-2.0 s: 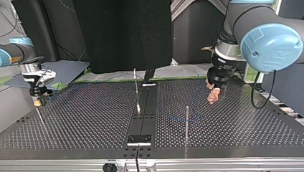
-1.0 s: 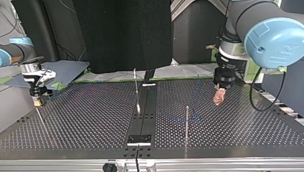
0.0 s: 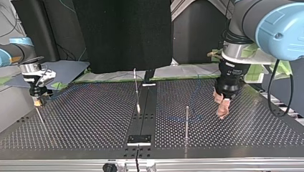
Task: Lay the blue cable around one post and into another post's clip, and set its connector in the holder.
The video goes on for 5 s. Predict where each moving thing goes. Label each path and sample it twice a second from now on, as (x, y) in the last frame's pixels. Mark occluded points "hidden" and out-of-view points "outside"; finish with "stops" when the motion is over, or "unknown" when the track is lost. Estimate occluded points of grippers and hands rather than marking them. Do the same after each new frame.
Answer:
robot's left gripper: (222, 100) (221, 100) (220, 100) (219, 100) (193, 88) (177, 75) (176, 65) (179, 57) (180, 49) (182, 40) (183, 36)

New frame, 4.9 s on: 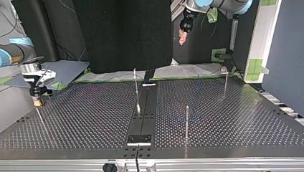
robot's left gripper: (183, 35) (183, 40) (185, 45) stops

